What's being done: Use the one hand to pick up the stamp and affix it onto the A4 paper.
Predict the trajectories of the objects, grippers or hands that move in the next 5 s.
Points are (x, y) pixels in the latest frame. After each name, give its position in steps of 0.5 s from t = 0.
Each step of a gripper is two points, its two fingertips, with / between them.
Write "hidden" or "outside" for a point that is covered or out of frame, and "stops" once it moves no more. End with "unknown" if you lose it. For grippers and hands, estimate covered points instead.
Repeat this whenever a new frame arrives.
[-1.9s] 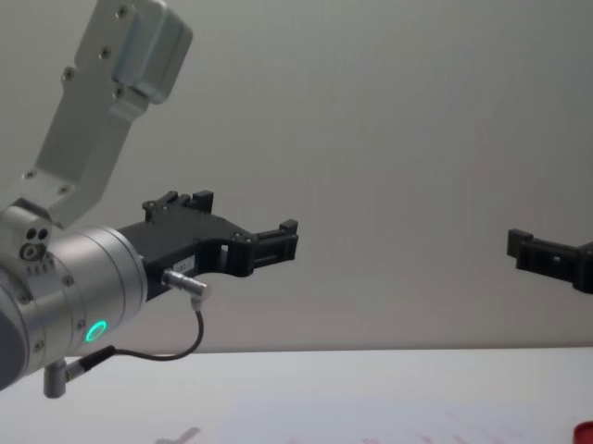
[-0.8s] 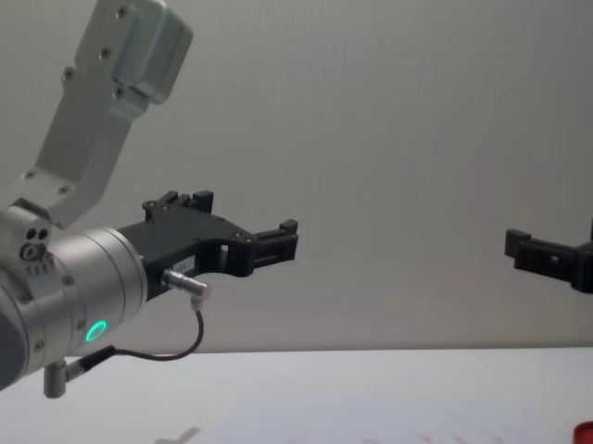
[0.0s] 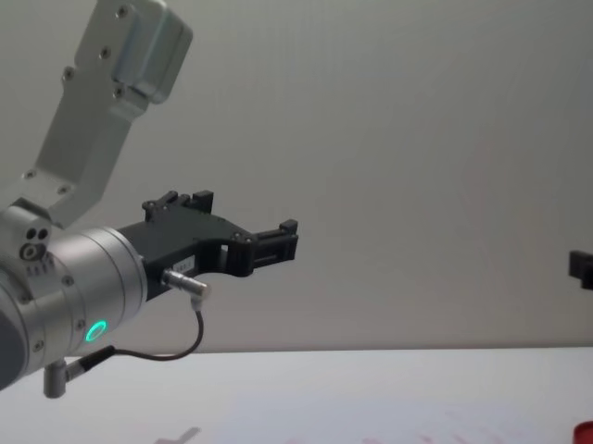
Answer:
right gripper: (575, 263)/(591, 239) outside outside outside outside outside outside (588, 423)/(591, 412) (591, 419)/(591, 412) outside (561, 364)/(584, 360)

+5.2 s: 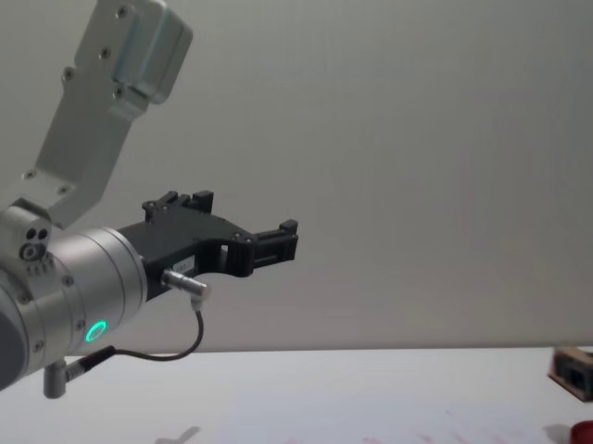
wooden stamp: (572, 373) (519, 371) (502, 388) (493, 408) (486, 417) (483, 408) (483, 332) (541, 322) (567, 350) (583, 384) (591, 405)
right gripper: (561, 364)/(584, 360) (507, 363)/(530, 359) (489, 381)/(513, 376) (480, 404)/(505, 398) (473, 413)/(498, 408) (470, 403)/(496, 399) (471, 325)/(497, 321) (529, 314)/(555, 308) outside outside outside

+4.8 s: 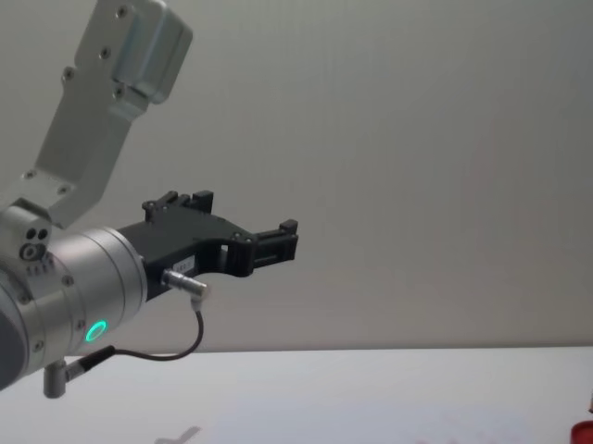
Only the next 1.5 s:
wooden stamp: (591, 404) (590, 407) (591, 416) (590, 421)
right gripper: outside (591, 405)/(591, 401) (582, 418)/(591, 410) (573, 402)/(591, 391)

